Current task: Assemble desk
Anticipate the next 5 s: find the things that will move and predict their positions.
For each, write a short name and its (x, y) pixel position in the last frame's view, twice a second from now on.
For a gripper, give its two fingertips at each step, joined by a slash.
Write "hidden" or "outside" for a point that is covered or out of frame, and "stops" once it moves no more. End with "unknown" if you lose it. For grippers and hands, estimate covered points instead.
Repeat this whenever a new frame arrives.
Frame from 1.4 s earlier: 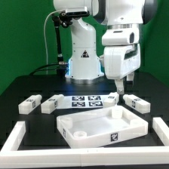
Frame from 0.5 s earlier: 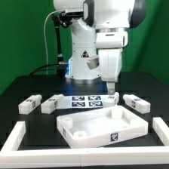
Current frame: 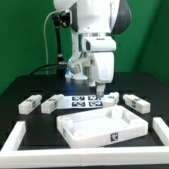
white square tabletop: (102, 126) (102, 126) (102, 126) (101, 126) (101, 128) (107, 132) (116, 135) (121, 136) stops
gripper: (100, 97)/(93, 93) (97, 106)/(89, 101) (96, 120)/(88, 112) (93, 117)/(91, 115) (92, 117)/(91, 116) (100, 119)/(99, 118) (110, 125)/(110, 124) (117, 125)/(117, 124) (118, 128)/(116, 121) (119, 130)/(115, 119) (125, 119)/(123, 108)

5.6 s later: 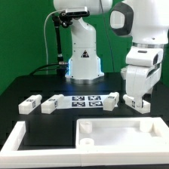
white table leg: (137, 104) (137, 104) (137, 104) (137, 104) (137, 104) (137, 104) (133, 104) (133, 104) (132, 77) (139, 86) (140, 86)
gripper: (141, 107)/(148, 100) (149, 104)/(163, 99) (144, 104)/(160, 99) (143, 103)/(158, 98) (138, 106)/(153, 101) (135, 109)/(150, 103) (140, 107)/(146, 105) (140, 107)/(146, 104) (139, 78)/(146, 76) (143, 82)/(151, 80) (143, 75)/(151, 73)

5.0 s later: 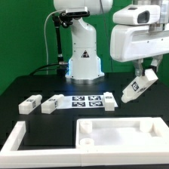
white table leg: (140, 86) (144, 70) (152, 83) (161, 96) (160, 101) (158, 105) (157, 109) (163, 112) (164, 116) (163, 117) (163, 117)
gripper: (143, 75)/(151, 73) (141, 54)/(152, 51) (145, 72)/(155, 70) (158, 77)/outside (160, 65)/outside (148, 79)/(160, 78) (150, 88)/(161, 87) (157, 92)/(167, 90) (158, 95)/outside (157, 97)/(167, 96) (151, 98)/outside

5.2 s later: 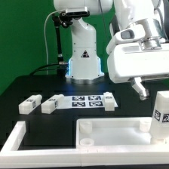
gripper: (149, 98)/outside (149, 98)/outside (153, 100)/outside (152, 101)/outside (152, 103)/outside (153, 107)/outside (157, 106)/outside (152, 105)/(165, 106) (151, 104)/(162, 107) (166, 101)/outside (157, 101)/outside

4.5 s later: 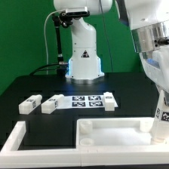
white table leg: (163, 117) (165, 117) (166, 117) (166, 117) (166, 117) (162, 117) (158, 117) stops
gripper: (166, 101)/outside (157, 101)/outside (155, 103)/outside (157, 110)/outside (161, 111)/outside (159, 111)/outside (156, 110)/(165, 113) (158, 110)/(163, 113) (152, 106)/outside (139, 111)/outside (142, 111)/(167, 106)

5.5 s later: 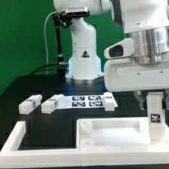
white table leg: (156, 118) (157, 118) (158, 118) (159, 119) (160, 119) (161, 119) (162, 119) (161, 119) (160, 119) (160, 119) (162, 120)
gripper: (150, 109)/(163, 108) (153, 107)/(162, 110) (158, 106)/(166, 110) (149, 104)/outside (148, 108)/outside (154, 108)/outside (161, 106)/outside (162, 106)/(167, 110) (152, 110)/outside (150, 109)/outside (157, 109)/outside

